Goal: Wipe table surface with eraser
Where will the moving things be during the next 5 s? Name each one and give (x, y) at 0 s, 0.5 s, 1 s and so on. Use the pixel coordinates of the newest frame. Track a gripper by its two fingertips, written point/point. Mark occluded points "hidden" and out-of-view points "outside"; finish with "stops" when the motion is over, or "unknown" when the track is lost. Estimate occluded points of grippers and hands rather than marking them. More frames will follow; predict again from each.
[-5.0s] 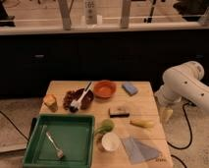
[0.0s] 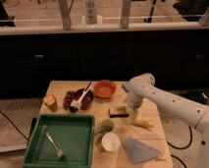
robot's right gripper: (131, 123)/(125, 105) (130, 123)/(124, 105) (130, 123)/(124, 105) (130, 124)/(124, 106) (130, 124)/(124, 106) (130, 124)/(124, 106) (130, 124)/(124, 106) (130, 123)/(124, 105) (125, 123)/(118, 105) (121, 121)/(116, 107) (121, 117)/(119, 113)

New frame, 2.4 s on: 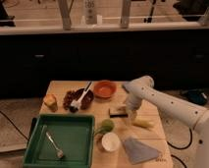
wooden eraser with black felt: (119, 113) (119, 113) (119, 113) (120, 113) (120, 113) (120, 114) (122, 113) (124, 111) (118, 109) (116, 112) (122, 116)
robot's right gripper: (130, 124)/(124, 106) (130, 124)/(124, 105) (130, 124)/(124, 105) (126, 123)/(119, 105) (122, 122)/(115, 106) (121, 117)/(118, 112) (123, 115)/(122, 114) (124, 110)/(123, 109) (117, 106)/(117, 105) (114, 112)/(113, 111) (122, 117)/(121, 116)

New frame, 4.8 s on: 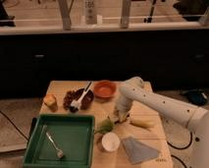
wooden eraser with black felt: (119, 117) (126, 115) (119, 111) (116, 113) (121, 118) (124, 114) (118, 108) (115, 114) (123, 118) (125, 112) (119, 109)
robot's right gripper: (118, 117)/(117, 116) (125, 115)/(124, 114) (120, 108)/(119, 107) (113, 113)/(112, 112) (120, 120)/(120, 119) (125, 113)/(124, 112) (117, 108)/(116, 107) (113, 114)/(112, 113) (122, 119)/(122, 118) (126, 112)/(125, 111) (117, 107)/(116, 107)

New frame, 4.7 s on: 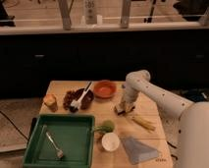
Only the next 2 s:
wooden eraser with black felt: (125, 109) (115, 109) (119, 112) stops
robot's right gripper: (123, 108)/(123, 107) (115, 108)/(114, 107) (118, 111)/(117, 110) stops

